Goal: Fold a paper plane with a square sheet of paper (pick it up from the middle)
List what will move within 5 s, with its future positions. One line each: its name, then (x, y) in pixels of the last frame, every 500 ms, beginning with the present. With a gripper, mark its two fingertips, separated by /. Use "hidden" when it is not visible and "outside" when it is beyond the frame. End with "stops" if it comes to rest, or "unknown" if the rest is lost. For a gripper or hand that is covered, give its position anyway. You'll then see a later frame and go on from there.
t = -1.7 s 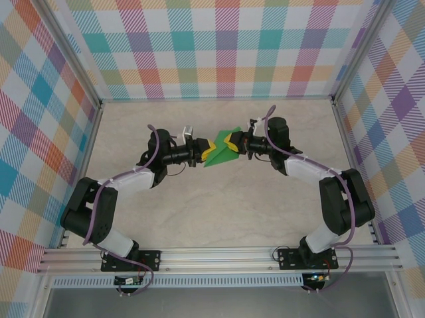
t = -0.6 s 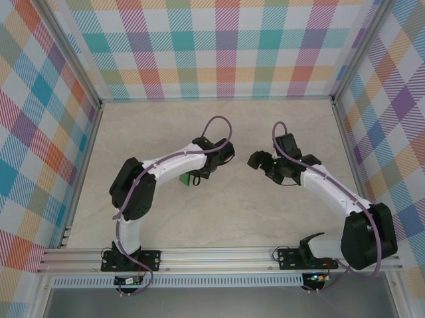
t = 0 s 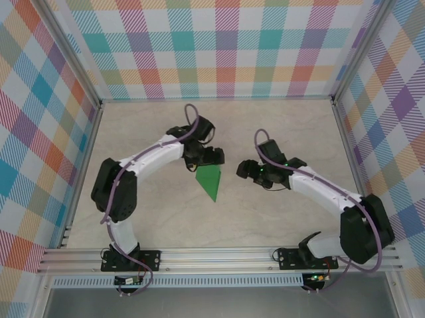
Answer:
green folded paper: (209, 178) (209, 178) (214, 180) (218, 182) (218, 182) (218, 182) (219, 182) (220, 182) (220, 182) (221, 182) (224, 180)
robot's left gripper: (200, 164)/(220, 162) (172, 171)/(192, 163) (172, 173)/(192, 163) (177, 179)/(195, 168) (183, 183)/(200, 170) (194, 186)/(208, 176) (203, 190)/(212, 183) (206, 191)/(212, 187) (209, 189)/(213, 186) (214, 185)/(214, 184) (218, 182)/(218, 182)
robot's right gripper: (240, 173)/(255, 179) (199, 182)/(208, 183) (205, 190)/(214, 187) (211, 185)/(221, 183) (216, 186)/(226, 187) (220, 188)/(229, 190) (222, 185)/(229, 190) (222, 185)/(229, 189) (223, 185)/(229, 189) (224, 186)/(230, 189) (222, 184)/(234, 180)

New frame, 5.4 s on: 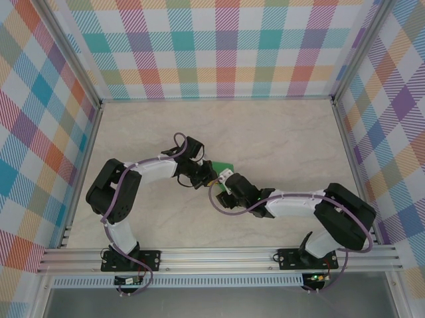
robot's left gripper: (218, 182)/(218, 182) (217, 184)/(217, 184) (208, 178)/(215, 172) (201, 181)/(208, 173) (210, 177)/(214, 173) (215, 181)/(217, 178) (217, 182)/(220, 179) stops
robot's right gripper: (220, 194)/(230, 186) (223, 191)/(227, 187) (225, 189)/(226, 188) (225, 187)/(226, 187) (223, 188)/(223, 188) (222, 191)/(225, 191) (222, 191)/(224, 191) (222, 191)/(225, 192) (223, 192)/(225, 193) (221, 191)/(222, 192) (220, 191)/(221, 192)

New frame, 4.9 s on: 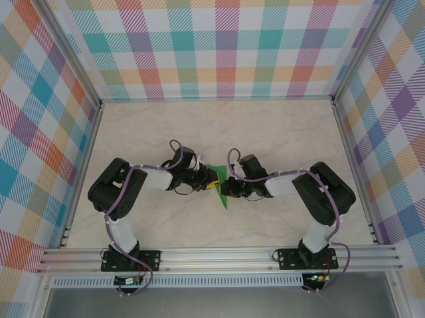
robot's right gripper: (220, 191)/(221, 191) (220, 192)/(223, 192) (221, 193)/(224, 194) (222, 195)/(223, 195) (223, 196)/(225, 196) (223, 197)/(225, 198) (224, 198)/(226, 198) (225, 201)/(226, 201) (225, 202)/(227, 202) (225, 203)/(229, 204) (223, 193)/(225, 194)

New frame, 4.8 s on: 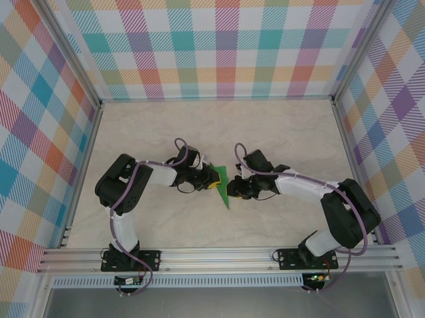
robot's left gripper: (220, 183)/(221, 182) (220, 183)/(221, 182) (220, 183)/(221, 182) (219, 183)/(221, 182) (219, 183)/(221, 182) (219, 183)/(220, 182) (219, 183)/(220, 182) (219, 182)/(220, 181) (217, 174)/(219, 172) (222, 184)/(224, 183) (221, 186)/(223, 185)
robot's right gripper: (227, 194)/(231, 195) (222, 194)/(223, 194) (222, 196)/(223, 196) (222, 197)/(223, 198) (221, 195)/(221, 195) (222, 200)/(223, 200) (225, 208)/(225, 208) (226, 208)/(226, 208) (226, 204)/(227, 204) stops

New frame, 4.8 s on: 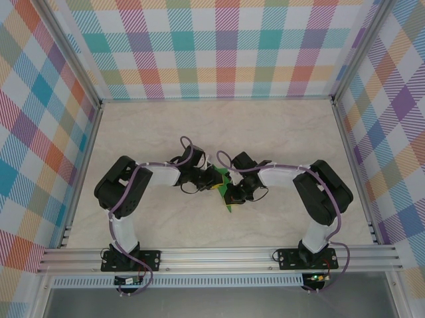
robot's right gripper: (226, 204)/(227, 204) (223, 196)/(225, 196) stops

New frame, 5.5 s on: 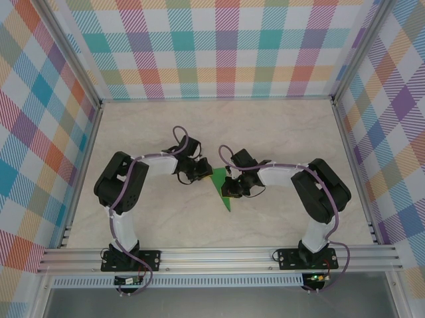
robot's left gripper: (210, 175)/(211, 174) (208, 164)/(210, 163) (216, 174)/(217, 173) (203, 163)/(204, 163) (218, 170)/(218, 170) (216, 178)/(216, 178) stops
robot's right gripper: (223, 196)/(224, 196) (223, 196)/(224, 196) (223, 196)/(224, 196) (223, 196)/(224, 196) (223, 195)/(224, 195) (220, 193)/(222, 193) (220, 199)/(221, 199) (223, 206)/(224, 206) (223, 208)/(225, 208) (227, 215)/(228, 215) (227, 199)/(233, 200)

